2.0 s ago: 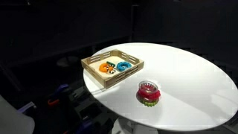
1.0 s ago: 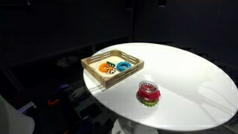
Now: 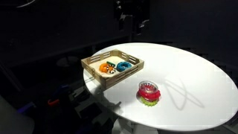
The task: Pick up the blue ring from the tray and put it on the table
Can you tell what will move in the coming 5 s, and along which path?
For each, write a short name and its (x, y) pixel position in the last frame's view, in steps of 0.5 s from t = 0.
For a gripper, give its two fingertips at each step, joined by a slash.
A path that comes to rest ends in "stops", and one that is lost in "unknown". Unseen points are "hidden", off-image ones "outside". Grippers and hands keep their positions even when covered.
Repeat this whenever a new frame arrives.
gripper: (138, 34)/(122, 31) (136, 43)/(121, 39) (136, 43)/(121, 39) (134, 43)/(119, 38) (130, 44)/(117, 39) (127, 48)/(114, 43) (126, 53)/(114, 49) (126, 58)/(115, 54) (123, 61)/(113, 56) (123, 62)/(113, 57) (122, 62)/(111, 58)

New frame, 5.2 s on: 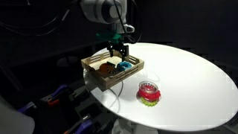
blue ring: (124, 67) (124, 67) (124, 67) (124, 66) (125, 64) (127, 61) (128, 61) (127, 67) stops
gripper: (123, 61)/(112, 57) (124, 62)/(114, 58) (124, 64)/(115, 60) (122, 65)/(118, 63) (122, 64)/(119, 62) (124, 60)/(120, 58) (130, 56)/(126, 54) (139, 57)/(135, 55) (140, 58)/(134, 55) (134, 56)/(123, 51) (127, 61)/(117, 55)

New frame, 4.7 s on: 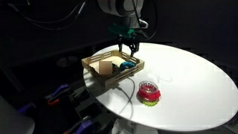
gripper: (131, 57)/(121, 52) (126, 62)/(116, 57) (127, 62)/(117, 57) (126, 64)/(116, 60) (125, 66)/(118, 62) (123, 64)/(120, 63) (123, 64)/(120, 63) (127, 65)/(117, 61) (127, 67)/(117, 62) (123, 68)/(118, 65) (123, 67)/(119, 66)

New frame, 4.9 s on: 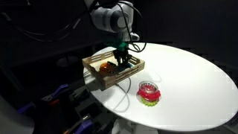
blue ring: (125, 67) (127, 63) (130, 59) (138, 56) (148, 60) (152, 67) (149, 73) (146, 77) stops
gripper: (123, 67)/(119, 66) (124, 64)/(121, 63) (127, 58)/(123, 57) (135, 56)/(131, 55) (145, 60)/(141, 58) (149, 67)/(145, 65) (146, 73)/(142, 70) (147, 74)/(140, 70) (151, 71)/(140, 65) (149, 63)/(137, 57) (142, 55)/(130, 50)

